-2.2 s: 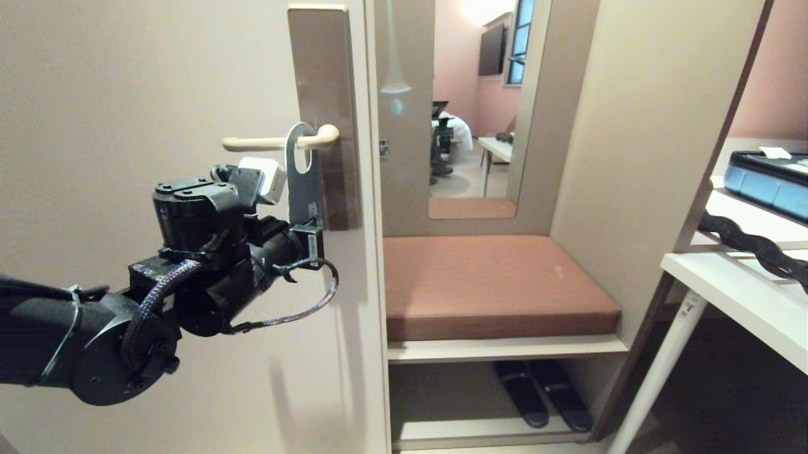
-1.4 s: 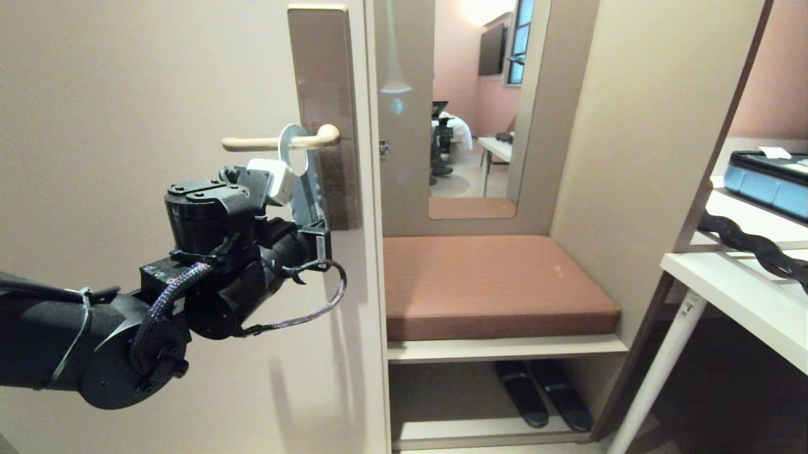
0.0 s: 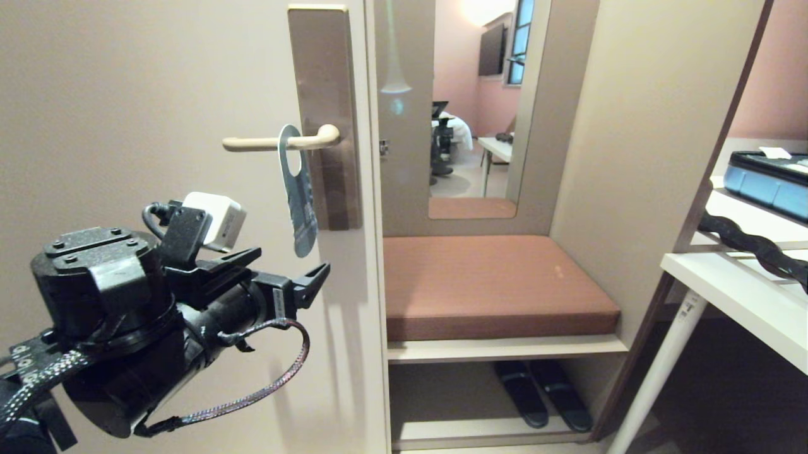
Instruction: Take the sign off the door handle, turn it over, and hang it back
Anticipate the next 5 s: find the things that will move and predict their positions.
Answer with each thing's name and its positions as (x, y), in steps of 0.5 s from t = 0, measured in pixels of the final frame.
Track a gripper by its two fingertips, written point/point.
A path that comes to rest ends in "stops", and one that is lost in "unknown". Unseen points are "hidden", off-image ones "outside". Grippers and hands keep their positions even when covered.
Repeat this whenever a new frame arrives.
door hanger sign: (297, 190) (296, 190) (295, 190) (296, 190) (296, 190) (299, 190) (314, 187) (329, 184) stops
robot's left gripper: (255, 250)/(324, 262) (228, 275)/(302, 291) (239, 272)/(270, 278) (257, 236)/(258, 236) (264, 214)/(265, 215) (279, 200)/(280, 200) (307, 192)/(308, 192) (322, 185)/(323, 185) (329, 183)/(331, 183) stops

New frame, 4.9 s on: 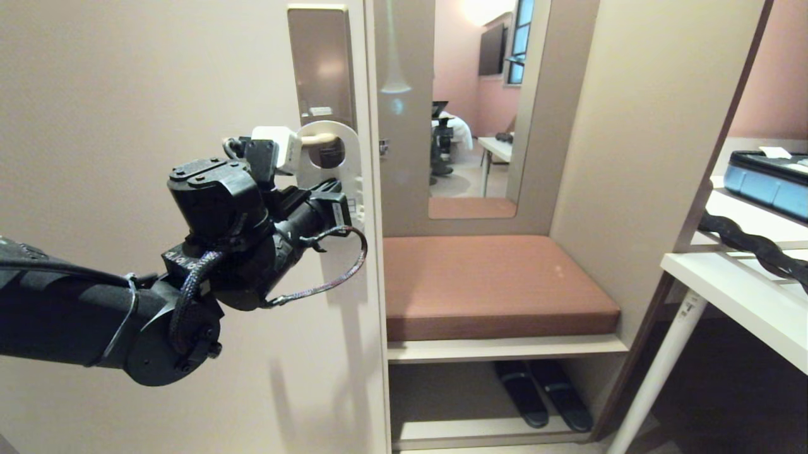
robot's left gripper: (334, 182)/(335, 182) (341, 188)/(342, 188) (346, 206)/(348, 206) (314, 237)/(315, 238) (189, 270)/(190, 270) (80, 356)/(82, 356) (38, 452)/(40, 452) outside outside stops

